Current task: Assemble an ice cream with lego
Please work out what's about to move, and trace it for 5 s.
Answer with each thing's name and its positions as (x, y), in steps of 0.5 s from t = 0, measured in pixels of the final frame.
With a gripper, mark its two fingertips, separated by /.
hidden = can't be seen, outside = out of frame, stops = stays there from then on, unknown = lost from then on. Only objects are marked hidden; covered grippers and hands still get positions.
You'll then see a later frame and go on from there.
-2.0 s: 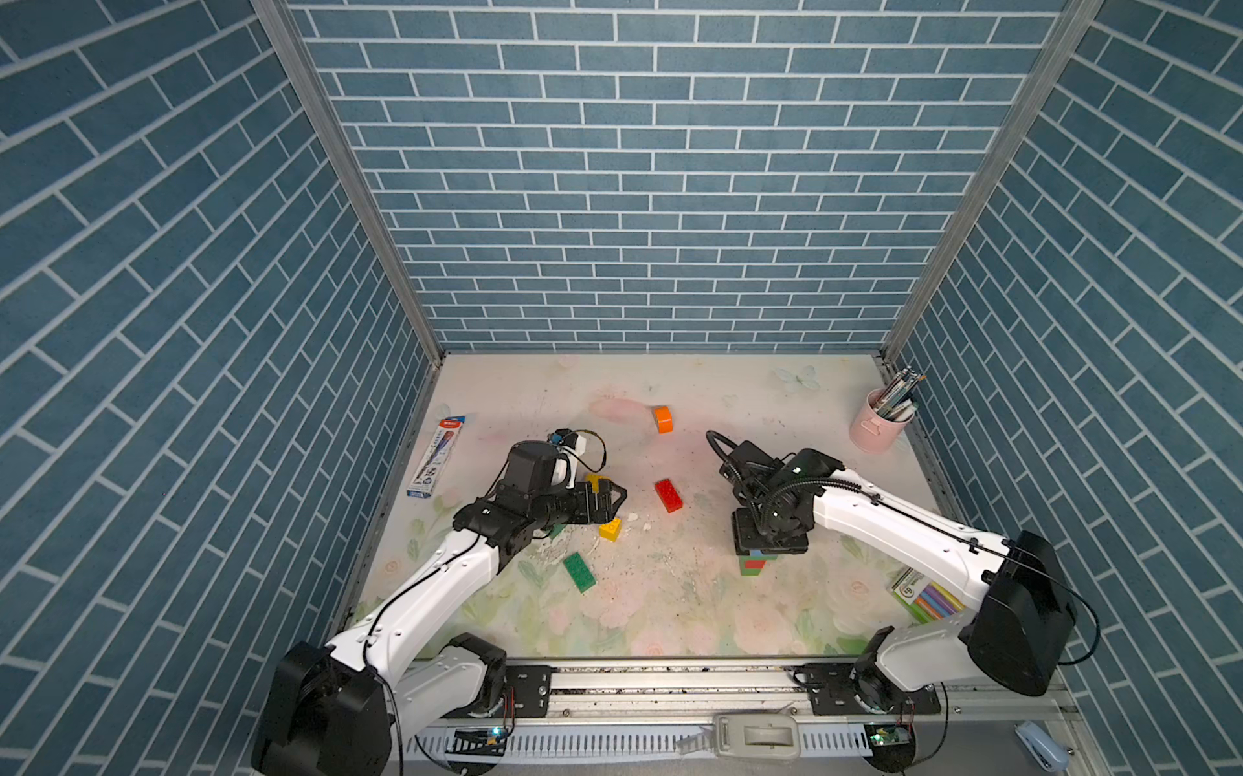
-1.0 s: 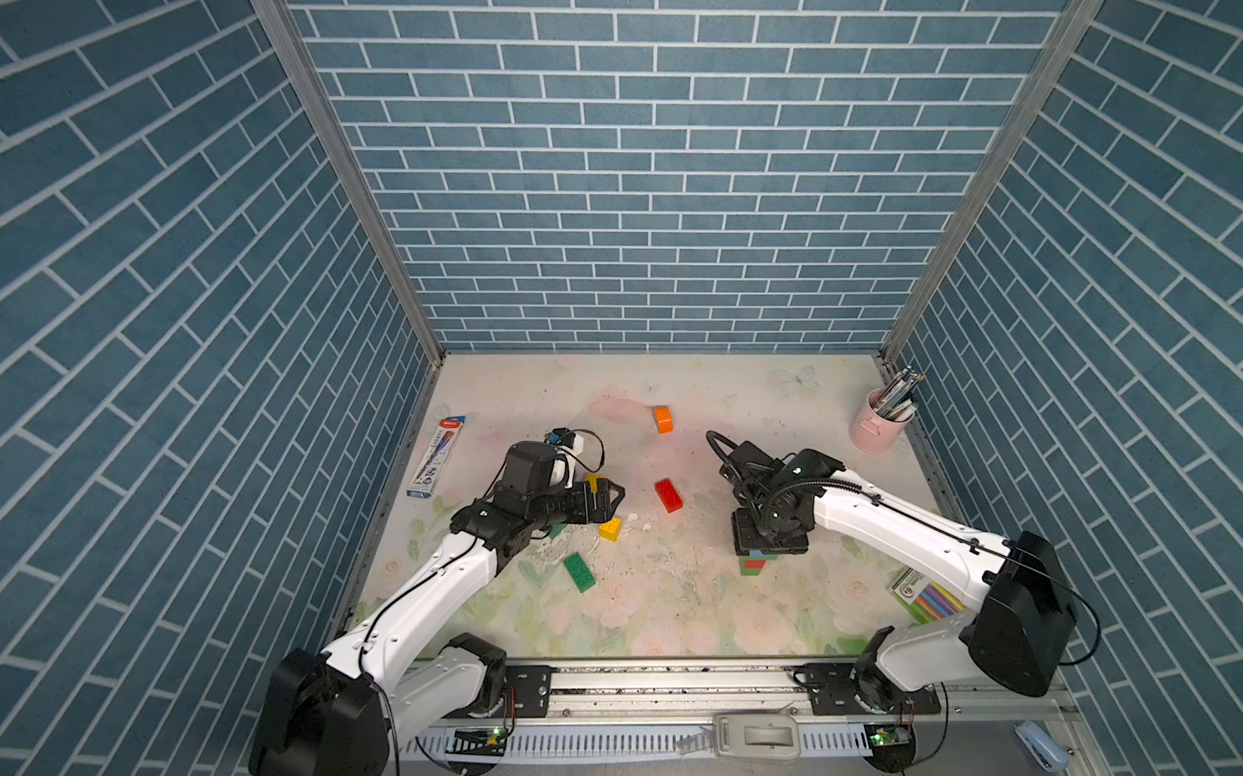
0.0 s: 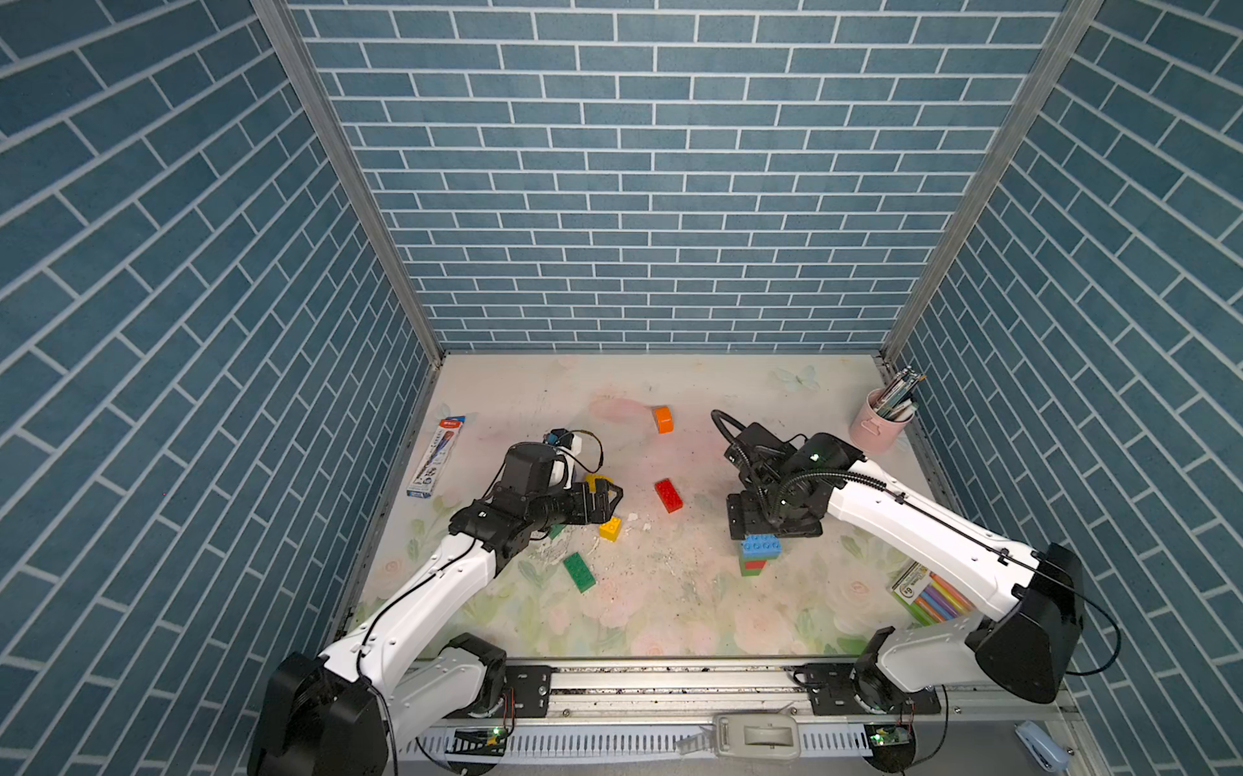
orange lego brick: (662, 419) (662, 419) (662, 419) (662, 419) (663, 419) (664, 419) hidden hidden hidden (709, 477) (711, 476)
robot's right gripper: (735, 530)/(787, 528) (693, 459)/(738, 450) (665, 426)/(701, 417) (649, 420)/(676, 413) (650, 420)/(670, 416) (655, 419)/(671, 415) (671, 430)/(684, 426) (697, 470)/(710, 463) stops

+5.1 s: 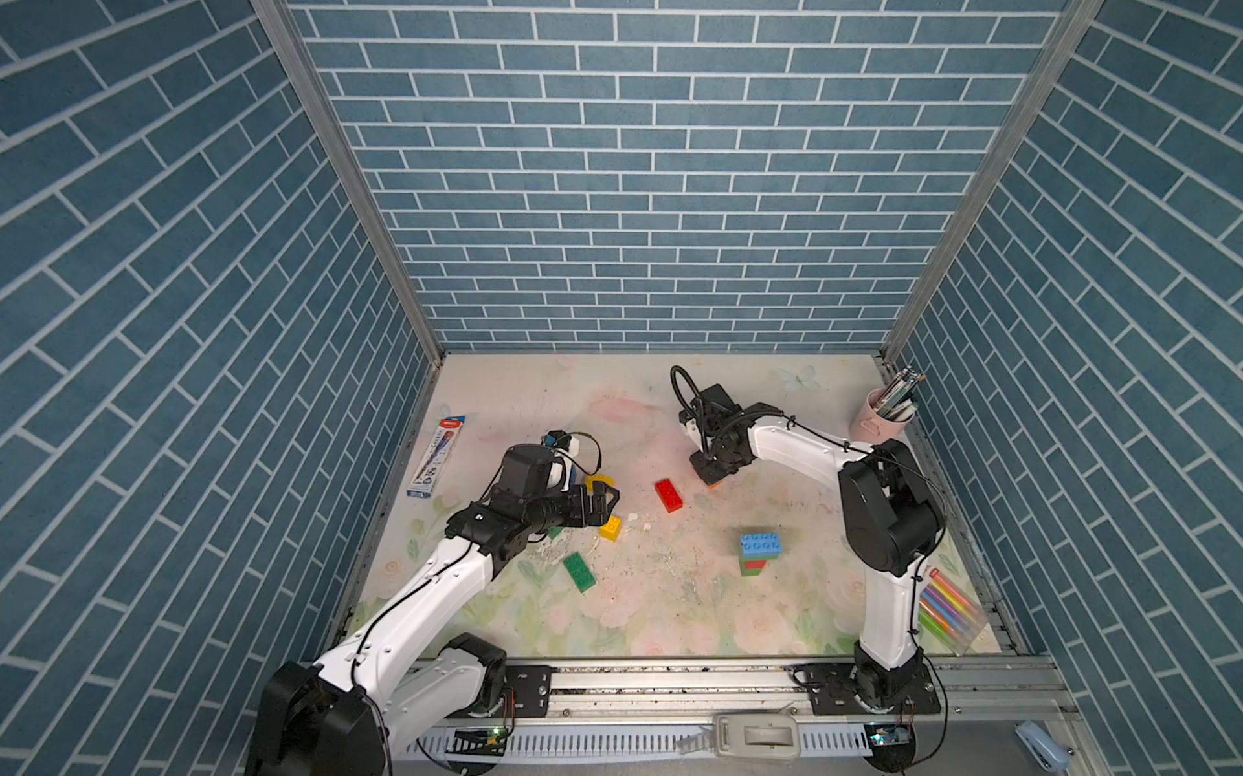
orange lego brick: (711, 475) (736, 477) (755, 532) stops
robot's right gripper: (699, 475)/(711, 467) (734, 487)/(744, 475) (769, 554)/(769, 537) (768, 547)/(765, 529) stops

